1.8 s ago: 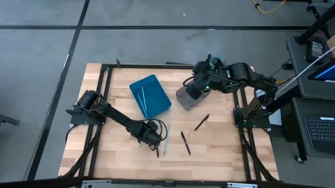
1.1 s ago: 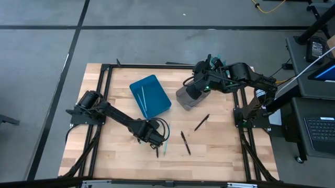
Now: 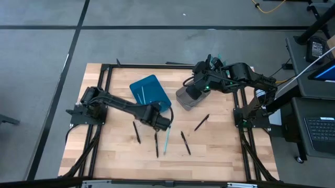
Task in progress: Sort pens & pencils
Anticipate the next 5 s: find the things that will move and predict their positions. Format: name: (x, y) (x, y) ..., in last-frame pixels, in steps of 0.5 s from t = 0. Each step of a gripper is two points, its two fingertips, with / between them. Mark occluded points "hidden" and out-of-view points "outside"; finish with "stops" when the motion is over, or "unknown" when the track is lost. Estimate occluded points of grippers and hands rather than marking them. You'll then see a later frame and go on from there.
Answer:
teal pencil: hidden (148, 103) (151, 100) (151, 100) (150, 100) (149, 97) (151, 97) stops
robot's left gripper: (148, 115)/(149, 115) (150, 103)/(151, 103) (154, 99)/(154, 99) (151, 103)/(152, 103) (149, 103)/(150, 103) (149, 99)/(150, 99) (152, 100)/(153, 100) (154, 98)/(155, 98) (154, 100)/(156, 100) (160, 113)/(163, 113) (167, 136)/(169, 137)
robot's right gripper: (193, 75)/(194, 73) (195, 76)/(196, 74) (217, 65)/(217, 63) (223, 64)/(224, 62) (223, 65)/(224, 63) (223, 65)/(224, 63) (223, 65)/(224, 63) (223, 65)/(224, 63) (222, 66)/(223, 64) (222, 65)/(223, 63) (214, 69)/(215, 66)

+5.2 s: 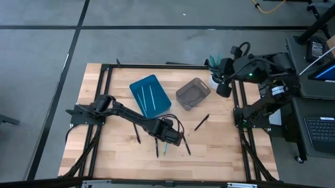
teal pencil: (166, 139) (166, 139) (167, 139) (168, 139) (168, 139) (167, 139) (168, 137) (162, 129) (157, 119) (152, 109) (147, 99)
robot's left gripper: (168, 138)/(170, 138) (166, 136)/(168, 137) (167, 137)/(169, 138) (167, 139)/(169, 140) (166, 139)/(168, 140) (168, 139)/(168, 139) (169, 137)/(169, 137) (162, 130)/(162, 130) (159, 115)/(159, 115) (157, 96)/(158, 96) (145, 97)/(146, 97)
robot's right gripper: (210, 71)/(211, 69) (209, 71)/(210, 69) (209, 71)/(210, 69) (209, 71)/(210, 69) (209, 71)/(210, 69) (209, 71)/(210, 69) (209, 71)/(210, 69) (209, 71)/(210, 69) (209, 71)/(210, 69) (213, 71)/(213, 69) (218, 69)/(219, 67)

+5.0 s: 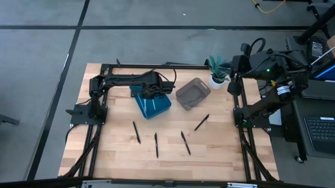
teal pencil: (152, 98) (152, 98) (152, 98) (152, 98) (154, 98) (161, 95) stops
robot's left gripper: (145, 97)/(146, 97) (148, 97)/(149, 97) (148, 96)/(149, 96) (149, 94)/(150, 94) (150, 93)/(153, 93) (153, 96)/(155, 97) (139, 114)/(141, 116) (123, 126)/(125, 128) (122, 127)/(124, 130) (123, 123)/(125, 125) (124, 115)/(126, 117)
robot's right gripper: (218, 69)/(219, 67) (218, 69)/(219, 67) (218, 69)/(219, 67) (218, 69)/(219, 67) (218, 69)/(219, 67) (215, 73)/(216, 71) (194, 104)/(195, 103) (197, 129)/(199, 129) (203, 126)/(204, 126) (203, 124)/(205, 125) (195, 121)/(197, 122)

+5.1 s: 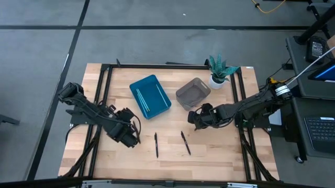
black pen: (202, 122) (202, 122) (202, 122) (202, 122) (202, 122) (202, 122) (201, 122) (202, 127) (202, 125) (200, 113) (197, 102)
robot's left gripper: (123, 114)/(125, 116) (126, 108)/(128, 110) (129, 104)/(131, 106) (130, 102)/(131, 104) stops
robot's right gripper: (196, 121)/(197, 122) (197, 121)/(198, 122) (199, 126)/(201, 126) (201, 123)/(204, 125) (201, 122)/(204, 124) (200, 124)/(203, 126) (200, 125)/(201, 125) (201, 129)/(202, 130) (204, 132)/(205, 132) (203, 119)/(204, 120) (195, 101)/(196, 101)

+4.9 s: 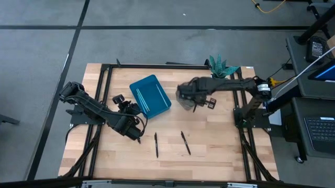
black pen: (197, 102) (195, 97) (192, 93) (189, 96) stops
robot's right gripper: (196, 103)/(197, 103) (193, 93)/(194, 93) (190, 95)/(191, 95) (190, 93)/(192, 94) (191, 98)/(194, 98) (184, 124)/(187, 124) (184, 141)/(187, 141) (184, 143)/(187, 143) stops

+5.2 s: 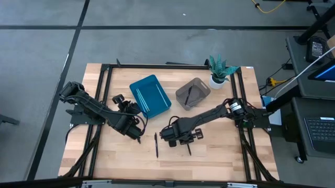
black pen: (187, 143) (188, 134) (182, 118) (183, 102) (195, 94) (194, 94) (192, 94) (193, 95) (194, 96) (195, 97) hidden
robot's left gripper: (130, 101)/(132, 103) (130, 101)/(132, 103) (130, 101)/(131, 104) (129, 102)/(130, 104) (119, 102)/(120, 104) (122, 99)/(123, 101) stops
robot's right gripper: (187, 143)/(188, 143) (187, 136)/(188, 136) (182, 117)/(183, 117) (182, 101)/(183, 101) (194, 95)/(195, 95) (192, 95)/(193, 95) (193, 92)/(194, 92) (193, 96)/(193, 97) (192, 96)/(197, 98) (187, 95)/(192, 96) (175, 120)/(180, 120)

